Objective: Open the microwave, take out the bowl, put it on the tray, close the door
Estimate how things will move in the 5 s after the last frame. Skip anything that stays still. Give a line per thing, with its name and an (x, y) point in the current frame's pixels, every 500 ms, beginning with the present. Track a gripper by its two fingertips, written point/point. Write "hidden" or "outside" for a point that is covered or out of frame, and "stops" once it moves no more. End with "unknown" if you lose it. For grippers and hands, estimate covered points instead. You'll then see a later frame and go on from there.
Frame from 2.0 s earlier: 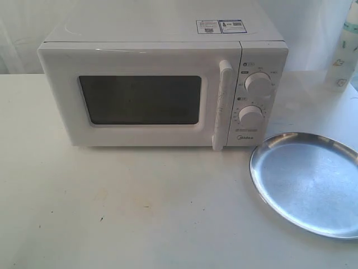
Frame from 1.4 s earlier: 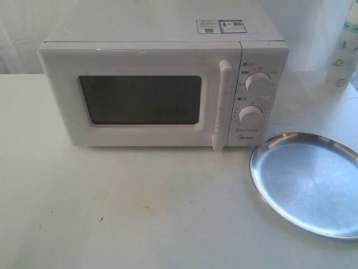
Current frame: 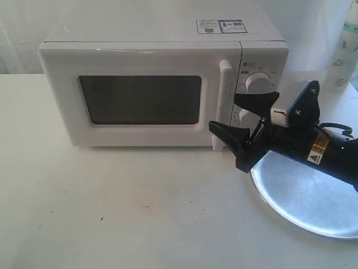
white microwave door: (143, 96) (143, 96) (143, 96) (143, 96) (141, 103) (139, 109) (137, 115) (114, 128) (59, 158) (30, 166) (27, 165)
black robot gripper: (210, 125)/(235, 99) (210, 90)/(233, 73) (200, 94)/(226, 80) (210, 83)/(222, 82) (201, 100)/(211, 94) (193, 117)/(200, 107) (192, 145)/(198, 131) (198, 161)/(205, 145) (187, 128)/(190, 119) (157, 105)/(165, 95) (131, 108)/(145, 94)

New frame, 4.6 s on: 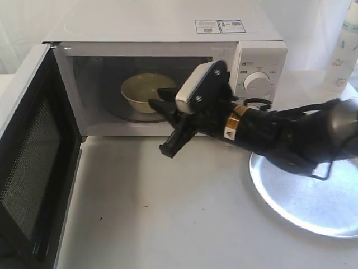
white microwave door: (28, 165) (27, 165) (26, 165) (26, 165) (26, 165) (26, 165) (26, 165) (29, 166) (57, 159) (143, 96) (143, 96)
cream ceramic bowl: (148, 93) (148, 93) (149, 83) (228, 146) (296, 154) (299, 148) (301, 153) (301, 153) hidden (301, 153) (301, 153)
black robot gripper: (149, 101)/(158, 91) (126, 110)/(142, 95) (138, 98)/(144, 91) (207, 147)/(213, 141) (269, 154)/(275, 149) (270, 142)/(278, 137) (211, 114)/(225, 105) (1, 64)/(6, 44) outside (93, 98)/(100, 93) (96, 90)/(103, 84)

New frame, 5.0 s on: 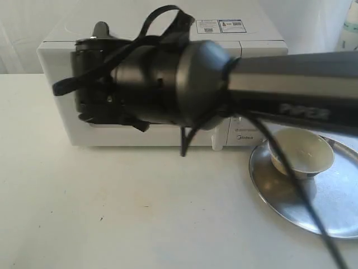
black robot gripper: (96, 90)/(103, 84) (242, 130)/(248, 124) (342, 171)/(348, 165) outside outside outside outside outside outside outside outside

